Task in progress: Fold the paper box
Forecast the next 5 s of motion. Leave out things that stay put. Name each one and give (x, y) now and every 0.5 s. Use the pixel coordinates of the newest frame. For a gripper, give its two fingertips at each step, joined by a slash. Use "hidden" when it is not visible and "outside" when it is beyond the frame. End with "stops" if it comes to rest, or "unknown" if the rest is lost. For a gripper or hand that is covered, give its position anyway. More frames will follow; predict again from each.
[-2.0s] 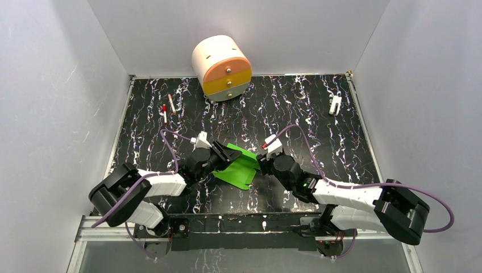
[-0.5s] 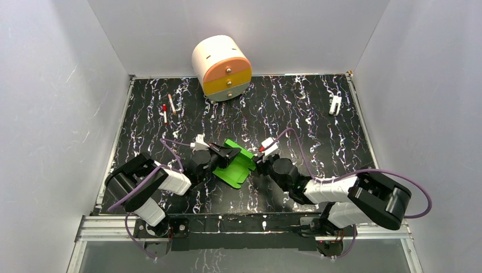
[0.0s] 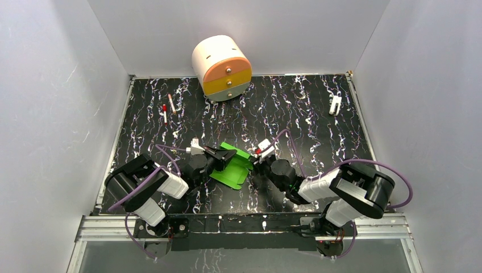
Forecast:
green paper box: (232, 165) (230, 167) (229, 166) (230, 165) (232, 163) (230, 162) (226, 161) (224, 161) stops
robot's left gripper: (236, 150)/(236, 150) (232, 151)/(232, 150) (231, 150)/(232, 150) (228, 154)/(232, 151) (224, 161)/(233, 162) (231, 164)/(245, 171) (234, 162)/(249, 170) (234, 160)/(248, 168) (235, 161)/(248, 168) (236, 160)/(242, 163) (233, 159)/(238, 161)
robot's right gripper: (249, 156)/(258, 150) (250, 158)/(258, 152) (253, 161)/(255, 160) (254, 159)/(254, 159) (254, 158)/(254, 158) (253, 160)/(253, 160) (251, 161)/(251, 161) stops

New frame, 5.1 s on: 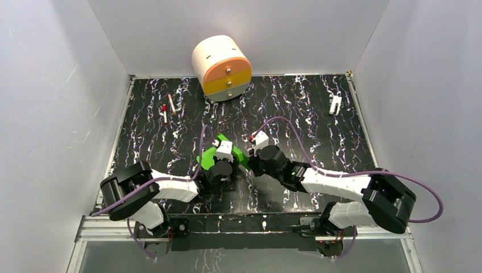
green paper box: (223, 158) (225, 168) (224, 168) (222, 168) (221, 167) (220, 165) (220, 165) (219, 166) (219, 164) (216, 152) (225, 159)
robot's left gripper: (232, 159)/(237, 160) (231, 164)/(238, 165) (223, 160)/(234, 159) (219, 153)/(225, 147) (222, 152)/(224, 149) (222, 151)/(223, 151) (223, 151)/(223, 151) (223, 152)/(223, 152) (224, 153)/(224, 152) (229, 158)/(229, 158) (224, 157)/(225, 154)
robot's right gripper: (248, 163)/(248, 163) (249, 163)/(249, 163) (248, 160)/(248, 160) (246, 159)/(246, 159) (245, 159)/(245, 159) (244, 160)/(244, 159) (241, 161)/(243, 160) (240, 161)/(240, 160) (240, 157)/(240, 157) (238, 153)/(238, 153) (247, 159)/(247, 159)

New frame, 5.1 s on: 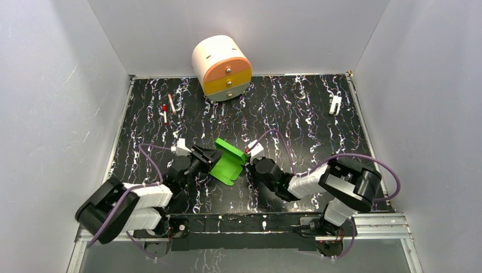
robot's left gripper: (221, 154)/(223, 150) (207, 145)/(216, 139) (210, 151)/(218, 147) (215, 148)/(219, 146) (218, 150)/(221, 148) (217, 150)/(220, 149) (217, 151)/(219, 150) (215, 152)/(220, 150) (213, 151)/(221, 149) stops
robot's right gripper: (248, 161)/(248, 161) (249, 164)/(249, 164) (249, 165)/(249, 165) (250, 160)/(250, 160) (250, 156)/(250, 156) (249, 154)/(250, 154) (247, 160)/(251, 158) (245, 164)/(253, 155) (265, 149)/(272, 144) (255, 165)/(259, 160) (254, 165)/(259, 160)

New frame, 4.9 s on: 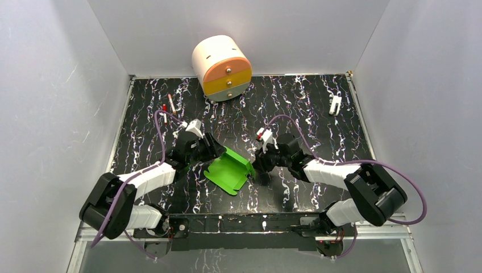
green paper box: (229, 170) (230, 170) (231, 170) (229, 170) (228, 169) (228, 170) (228, 172) (229, 174) (229, 176) (234, 177) (241, 178)
robot's left gripper: (217, 151)/(226, 149) (213, 157)/(222, 151) (228, 164)/(232, 158) (233, 159)/(234, 156) (235, 154)/(235, 154) (235, 154)/(235, 153) (237, 156)/(237, 156) (237, 158)/(237, 157) (235, 159)/(235, 159) (236, 162)/(236, 161) (231, 171)/(233, 167)
robot's right gripper: (251, 165)/(256, 160) (257, 173)/(263, 167) (253, 172)/(259, 166) (252, 174)/(258, 168) (252, 178)/(258, 171) (250, 176)/(255, 170) (245, 179)/(250, 171) (242, 174)/(248, 167) (243, 171)/(250, 166) (247, 166)/(250, 164) (251, 162)/(253, 161)

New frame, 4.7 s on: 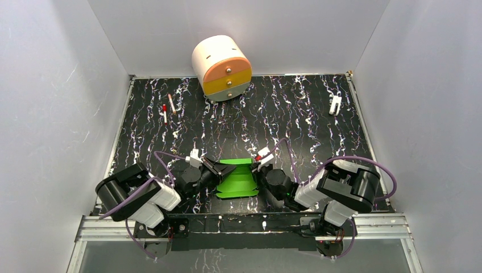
robot's left gripper: (235, 166)/(236, 164) (227, 168)/(231, 164) (221, 159)/(233, 157) (224, 158)/(236, 155) (235, 160)/(242, 158) (235, 160)/(240, 157) (234, 160)/(238, 156) (232, 158)/(236, 154) (231, 155)/(236, 150) (234, 155)/(238, 149) (236, 154)/(238, 149)
robot's right gripper: (249, 164)/(251, 163) (251, 161)/(252, 160) (247, 162)/(248, 161) (243, 162)/(244, 161) (243, 159)/(244, 158) (243, 156)/(245, 155) (242, 153)/(243, 152) (239, 151)/(241, 149) stops

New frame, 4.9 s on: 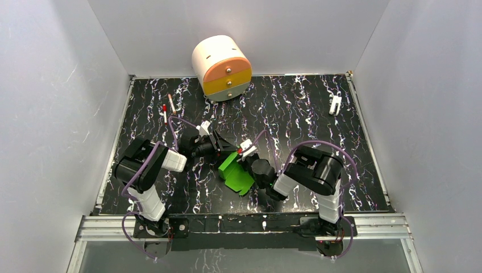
green paper box: (237, 173) (239, 173) (246, 174) (247, 173) (248, 172) (248, 173) (246, 173) (242, 174) (241, 171) (239, 169) (237, 168)
robot's left gripper: (235, 154)/(239, 149) (234, 154)/(237, 149) (235, 159)/(239, 153) (229, 158)/(237, 153) (224, 155)/(234, 149) (228, 160)/(242, 157) (232, 162)/(241, 161) (228, 167)/(234, 166) (227, 171)/(231, 168) (227, 169)/(231, 166) (218, 168)/(229, 162)
robot's right gripper: (240, 149)/(242, 148) (240, 148)/(242, 147) (239, 154)/(245, 150) (241, 157)/(250, 151) (247, 162)/(258, 153) (249, 163)/(260, 155) (262, 159)/(277, 154) (255, 155)/(271, 150) (251, 166)/(266, 161) (249, 166)/(255, 164) (248, 157)/(248, 157)

